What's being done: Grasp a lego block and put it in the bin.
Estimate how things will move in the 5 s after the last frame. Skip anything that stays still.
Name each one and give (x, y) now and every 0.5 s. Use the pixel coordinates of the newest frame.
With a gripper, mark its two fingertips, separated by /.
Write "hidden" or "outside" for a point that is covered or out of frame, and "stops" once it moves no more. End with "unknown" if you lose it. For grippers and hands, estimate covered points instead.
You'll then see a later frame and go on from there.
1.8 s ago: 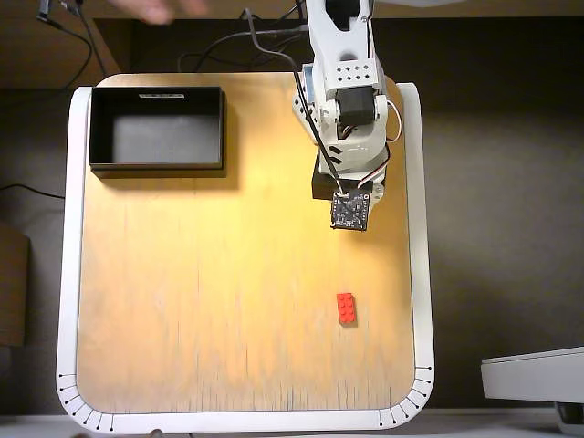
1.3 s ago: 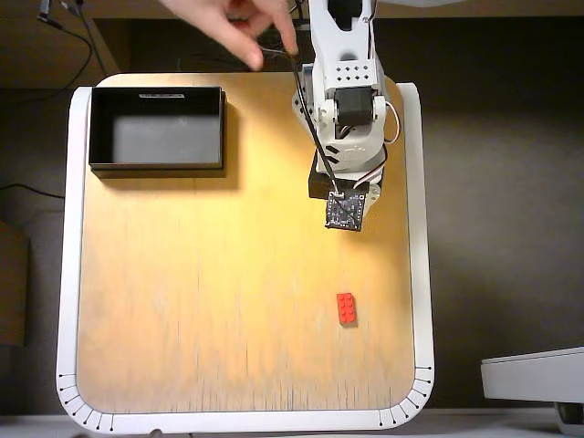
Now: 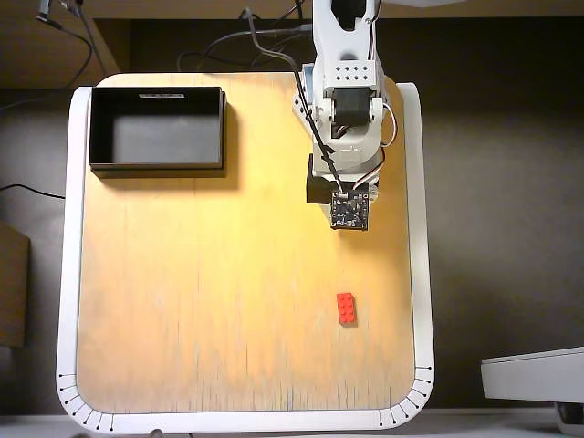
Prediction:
gripper: (368, 304)/(368, 304) (371, 293)/(371, 294) (391, 316)/(391, 316) (405, 379)/(400, 377) (404, 408)/(391, 393) (396, 429)/(382, 411) (382, 436)/(367, 417) outside/(356, 418) outside/(348, 428) outside/(349, 423) (377, 436)/(362, 417)

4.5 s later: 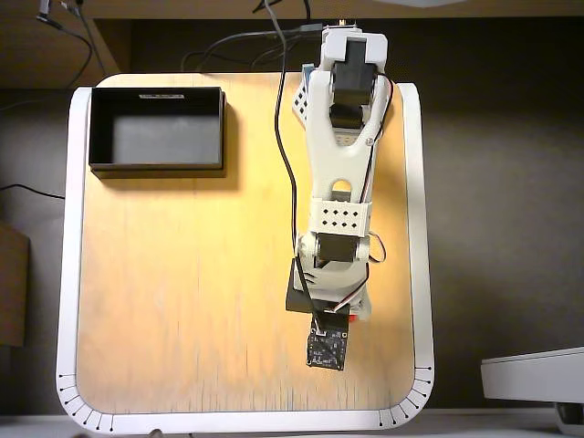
red lego brick: (346, 308) (346, 308) (344, 308) (339, 308) (338, 304) hidden (237, 246) (186, 179) (171, 124) (164, 116) (156, 126)
gripper: outside/(349, 423) (377, 436)/(362, 417) outside/(363, 418) outside/(369, 432) outside/(369, 433) (351, 431)/(347, 426) (216, 382)/(216, 378) (59, 242)/(64, 241) (25, 143)/(32, 145) (24, 128)/(31, 130) (30, 155)/(37, 156)

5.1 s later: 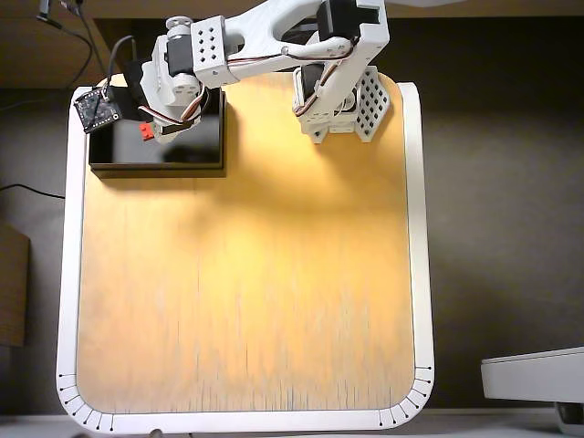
gripper: (30, 156)/(37, 157) (27, 147)/(53, 154) (31, 125)/(34, 126) (72, 226)/(72, 226) (251, 357)/(251, 357) (341, 328)/(341, 328) (366, 310)/(365, 310) (368, 303)/(368, 303) stops

